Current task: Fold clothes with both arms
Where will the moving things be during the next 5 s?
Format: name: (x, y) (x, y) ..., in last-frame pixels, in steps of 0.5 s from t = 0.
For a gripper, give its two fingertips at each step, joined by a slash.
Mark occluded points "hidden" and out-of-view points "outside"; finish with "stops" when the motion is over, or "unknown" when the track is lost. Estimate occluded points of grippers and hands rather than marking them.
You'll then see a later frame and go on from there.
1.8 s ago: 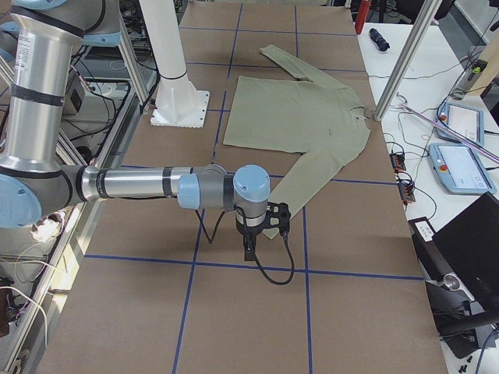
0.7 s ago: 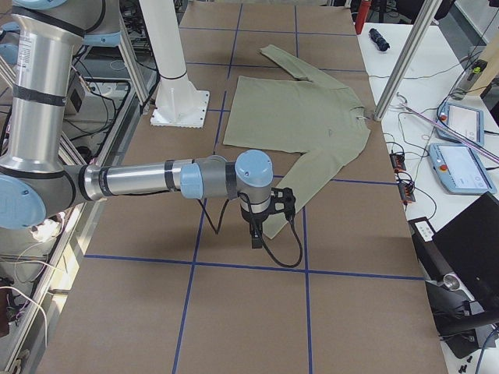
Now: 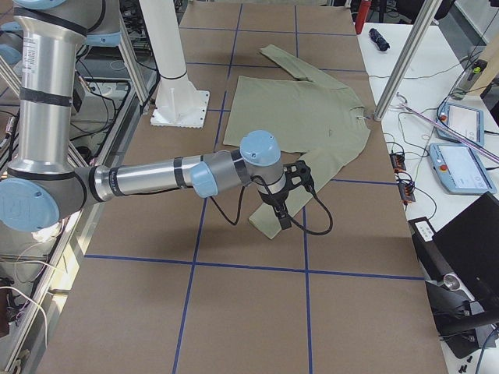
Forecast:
robot's right gripper: (277, 201)/(286, 225) (282, 202)/(286, 227) (277, 208)/(277, 226) (280, 214)/(280, 231) (275, 219)/(275, 235) (272, 224)/(272, 240) (272, 226)/(272, 240) (273, 231)/(273, 232) (273, 231)/(273, 231) (272, 225)/(272, 238) (272, 227)/(272, 240)

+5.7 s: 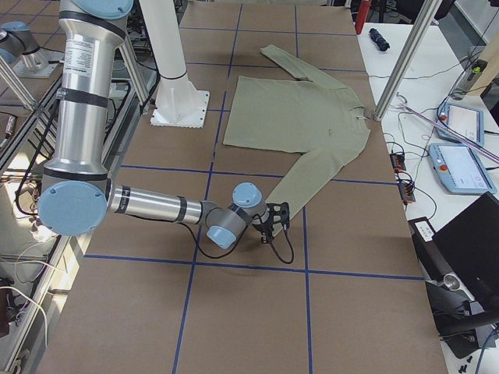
olive green long-sleeved shirt: (301, 125) (301, 125) (301, 123) (300, 120) (300, 117) stops
robot's left gripper: outside outside outside outside outside outside outside outside outside outside/(280, 5) (277, 22)/(268, 29)
robot's right gripper: (272, 229)/(272, 239) (275, 226)/(275, 226) (282, 186)/(282, 187) (299, 135)/(299, 135) (323, 86)/(323, 87) (326, 62)/(325, 62) (316, 62)/(316, 64) (318, 54)/(316, 61) (324, 49)/(319, 60) (323, 80)/(323, 94) (307, 131)/(313, 148)

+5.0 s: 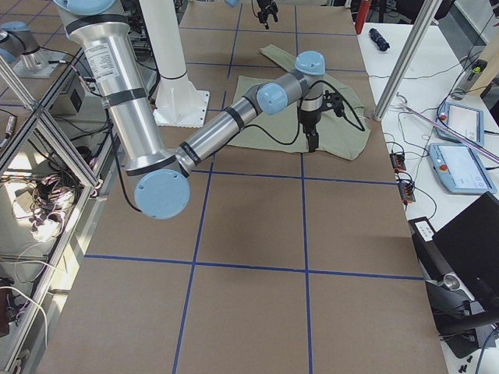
robot's left gripper: (277, 22)/(268, 29) (269, 39)/(261, 46) (267, 45)/(259, 52) (265, 49)/(259, 53) (264, 50)/(261, 53) (263, 52)/(263, 52) (272, 49)/(271, 49) (300, 50)/(300, 50) (328, 65)/(328, 65) (337, 85)/(337, 85) (310, 113)/(310, 113)
robot's right gripper: (307, 131)/(313, 148) (291, 151)/(296, 171) stops

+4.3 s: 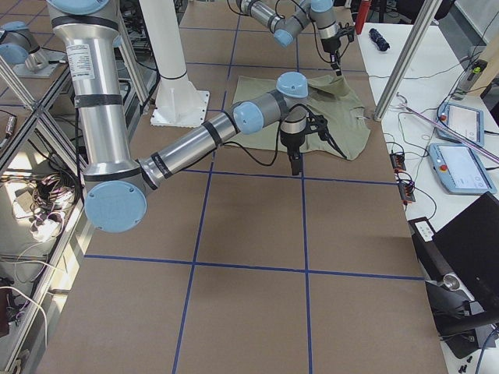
robot's left gripper: (340, 77)/(340, 77) (320, 104)/(320, 105) (303, 117)/(303, 117) (306, 112)/(301, 116) (312, 89)/(306, 96) (311, 56)/(304, 63) (308, 46)/(299, 52) stops
robot's right gripper: (291, 155)/(295, 174) (290, 155)/(295, 174) (291, 155)/(295, 174) (293, 150)/(298, 169) (300, 127)/(307, 144) (307, 111)/(311, 124) (313, 110)/(316, 119) (308, 116)/(311, 123) (307, 123)/(310, 127) stops

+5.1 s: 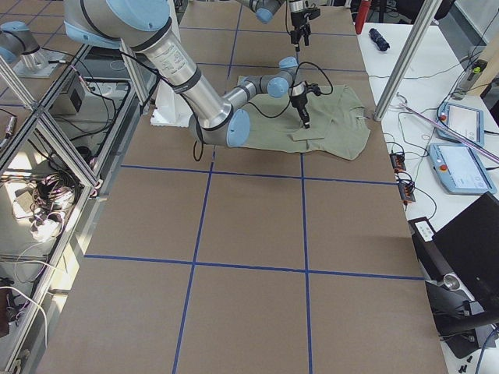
robot's left gripper: (306, 47)/(298, 53) (306, 47)/(298, 53) (306, 48)/(298, 53) (306, 47)/(298, 52) (306, 47)/(298, 52) (300, 46)/(295, 50) (273, 50)/(271, 53) (251, 66)/(253, 68) (244, 74)/(246, 77) (244, 76)/(245, 79) (241, 77)/(243, 80)
robot's right gripper: (306, 126)/(308, 129) (308, 126)/(308, 126) (316, 135)/(316, 136) (322, 143)/(322, 143) (319, 142)/(322, 145) (301, 122)/(303, 135) (267, 116)/(264, 132) (246, 117)/(239, 133) stops

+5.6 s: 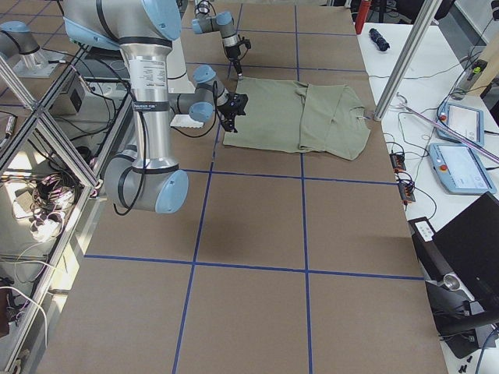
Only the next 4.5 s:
olive green long-sleeved shirt: (298, 118) (298, 117) (297, 117) (297, 116) (297, 116) (297, 116) (297, 116) (292, 115) (277, 110) (262, 105)
robot's left gripper: (241, 79)/(241, 81) (240, 80)/(241, 81) (240, 80)/(240, 80) (240, 74)/(240, 74) (240, 73)/(240, 73) (239, 73)/(240, 74) (239, 74)/(240, 74) (239, 73)/(239, 73) (231, 57)/(231, 57) (215, 28)/(215, 28)
robot's right gripper: (244, 116)/(237, 132) (244, 116)/(236, 132) (243, 120)/(235, 135) (235, 132)/(228, 144) (232, 136)/(224, 149) (229, 137)/(221, 149) (228, 138)/(222, 147) (227, 141)/(227, 142) (217, 119)/(217, 120) (205, 99)/(205, 100)

